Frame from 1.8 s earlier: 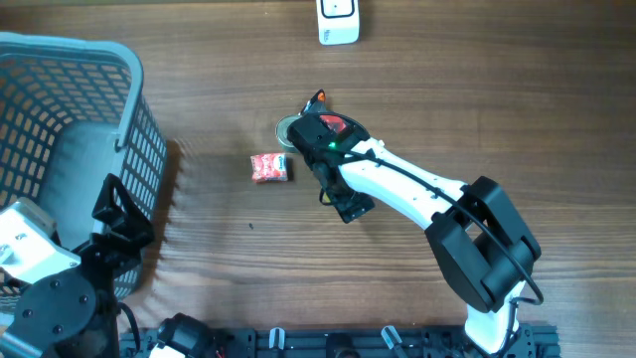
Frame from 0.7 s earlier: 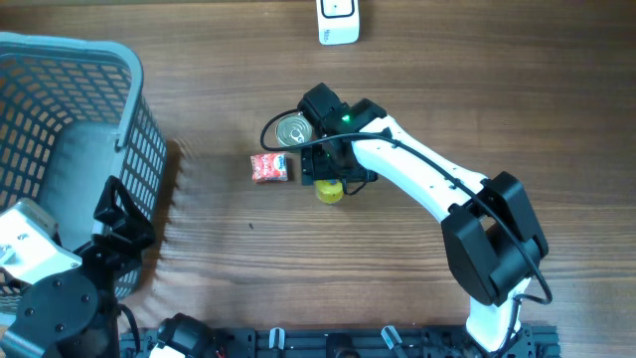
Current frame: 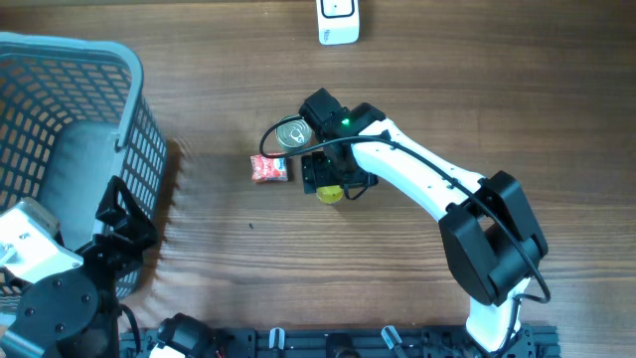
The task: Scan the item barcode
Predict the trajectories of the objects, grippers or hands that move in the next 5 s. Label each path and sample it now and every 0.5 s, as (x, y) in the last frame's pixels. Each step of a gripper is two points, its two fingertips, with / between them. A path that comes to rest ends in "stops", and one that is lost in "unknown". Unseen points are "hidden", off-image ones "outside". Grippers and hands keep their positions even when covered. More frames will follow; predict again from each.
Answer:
yellow bottle: (330, 186) (330, 187) (326, 205) (317, 219) (303, 224) (282, 194) (296, 123) (320, 45) (326, 16) (344, 12) (347, 8)
robot's right gripper: (313, 187)/(354, 182) (315, 189)/(343, 184) (316, 202)/(341, 199) (304, 217)/(328, 221) (292, 215)/(313, 230) (276, 188)/(293, 198) (284, 114)/(302, 113) (320, 44)/(345, 41) (316, 28)/(341, 24) (333, 20)/(358, 15) (340, 5)/(364, 3)

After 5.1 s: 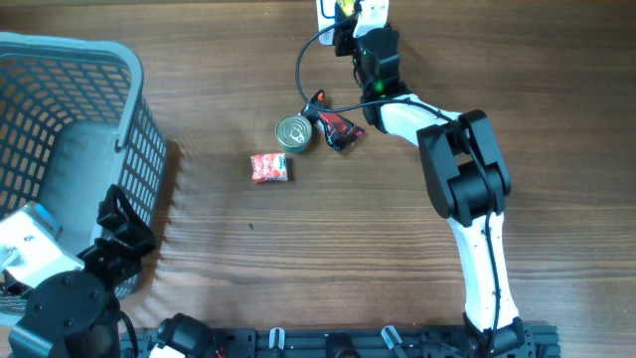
yellow bottle: (347, 7) (344, 9) (336, 9) hidden hidden hidden hidden (611, 159) (615, 156) stops
robot's left gripper: (50, 229)/(114, 189) (49, 229)/(114, 189) (49, 229)/(114, 190) (49, 230)/(113, 191) (49, 230)/(114, 191) (53, 224)/(117, 186) (97, 194)/(160, 163) (136, 162)/(198, 135) (136, 158)/(198, 131) (82, 211)/(147, 177) (72, 239)/(130, 196)
robot's right gripper: (337, 7)/(360, 4) (334, 14)/(357, 11) (329, 13)/(352, 7) outside (536, 58)/(573, 58) (586, 106)/(616, 114) (600, 146)/(634, 163) (591, 160)/(634, 187) (634, 105)/outside (444, 76)/(491, 89) (308, 141)/(353, 154)

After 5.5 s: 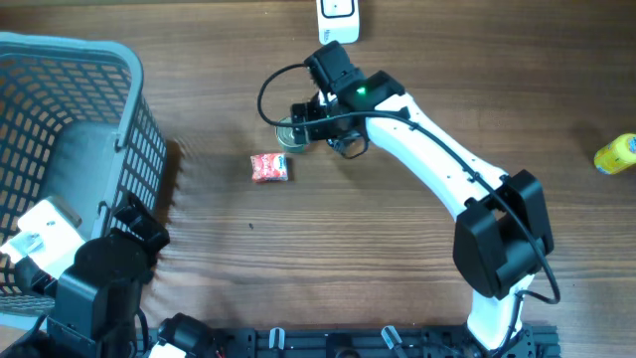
black and red snack packet: (333, 123) (333, 123) (333, 123) (333, 123) (333, 123) (333, 124) (333, 127) (329, 137) (321, 162) (339, 140) (345, 119)
round tin can: (294, 133) (294, 133) (294, 133) (294, 133) (294, 133) (289, 132) (289, 133) (283, 138) (267, 151) stops
small red tissue pack: (269, 167) (269, 167) (269, 167) (269, 167) (269, 167) (269, 167) (269, 167) (268, 171) (264, 182) stops
robot's left gripper: (73, 241)/(130, 197) (76, 239)/(133, 196) (77, 239)/(134, 196) (83, 232)/(141, 190) stops
robot's right gripper: (300, 131)/(345, 123) (305, 131)/(339, 101) (331, 126)/(366, 100) (328, 147)/(360, 121) (317, 139)/(347, 111) (315, 136)/(341, 111) (326, 126)/(333, 119) (323, 136)/(330, 129) (307, 164)/(314, 160) (334, 139)/(338, 140) (336, 108)/(336, 115)

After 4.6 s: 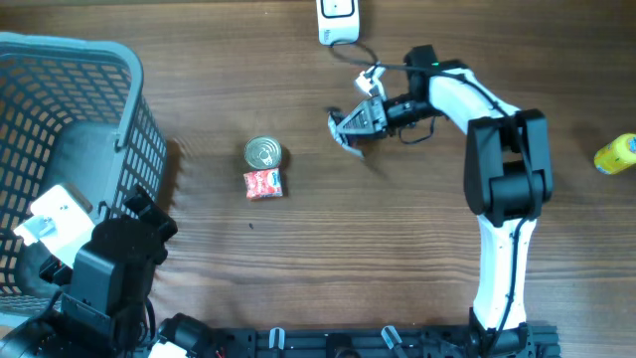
black and red snack packet: (344, 133) (345, 115) (342, 92) (341, 77) (340, 64) (338, 60) (318, 68) (307, 69) stops
robot's right gripper: (339, 130)/(342, 132) (336, 105)/(336, 113) (332, 76)/(332, 85) (332, 71)/(332, 81) (333, 53)/(331, 54) (330, 49)/(329, 51) (341, 21)/(344, 24) (322, 46)/(338, 50) (307, 59)/(353, 58) (284, 26)/(332, 28) (285, 24)/(329, 34)

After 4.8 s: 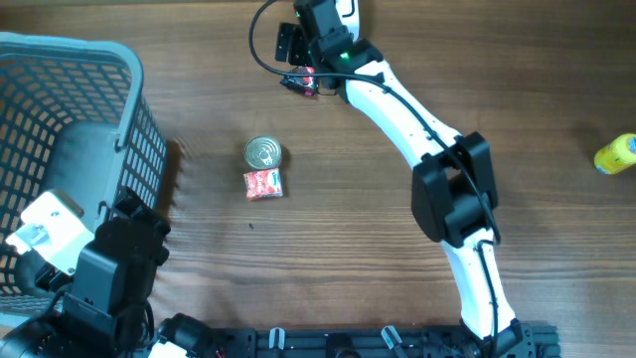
robot's left gripper: (72, 240)/(127, 192) (72, 240)/(127, 192) (70, 240)/(125, 192) (68, 240)/(123, 192) (67, 240)/(122, 192) (67, 240)/(122, 192) (67, 240)/(122, 192) (67, 240)/(122, 192) (67, 239)/(123, 191) (80, 225)/(136, 178) (75, 221)/(131, 173)
robot's right gripper: (283, 36)/(328, 41) (294, 50)/(334, 63) (294, 65)/(324, 78) (294, 61)/(325, 70) (309, 62)/(320, 65) (310, 66)/(321, 67) (310, 54)/(310, 54) (302, 51)/(303, 51) (306, 41)/(307, 40) (300, 4)/(301, 3) outside

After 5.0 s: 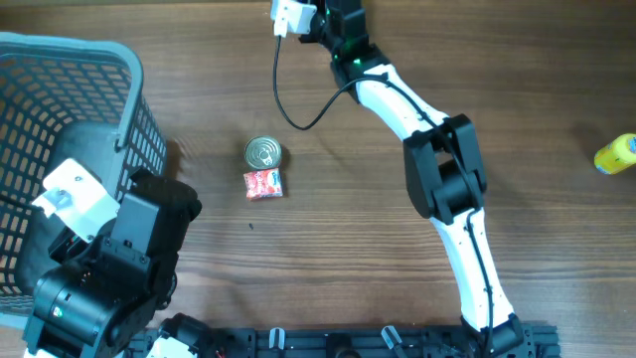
black and red snack packet: hidden (298, 6) hidden hidden hidden hidden hidden (571, 83) (594, 117) (609, 127) (611, 126)
robot's left gripper: (75, 221)/(131, 173) (71, 221)/(127, 172) (71, 221)/(126, 172) (70, 224)/(125, 175) (67, 228)/(124, 178) (62, 229)/(119, 179) (75, 214)/(127, 163) (103, 198)/(153, 150) (121, 186)/(171, 142) stops
robot's right gripper: outside (296, 3)/(296, 2) outside outside (293, 12)/(294, 12) outside outside (578, 64)/(579, 64) (611, 111)/(617, 112) (589, 102)/outside (586, 10)/outside

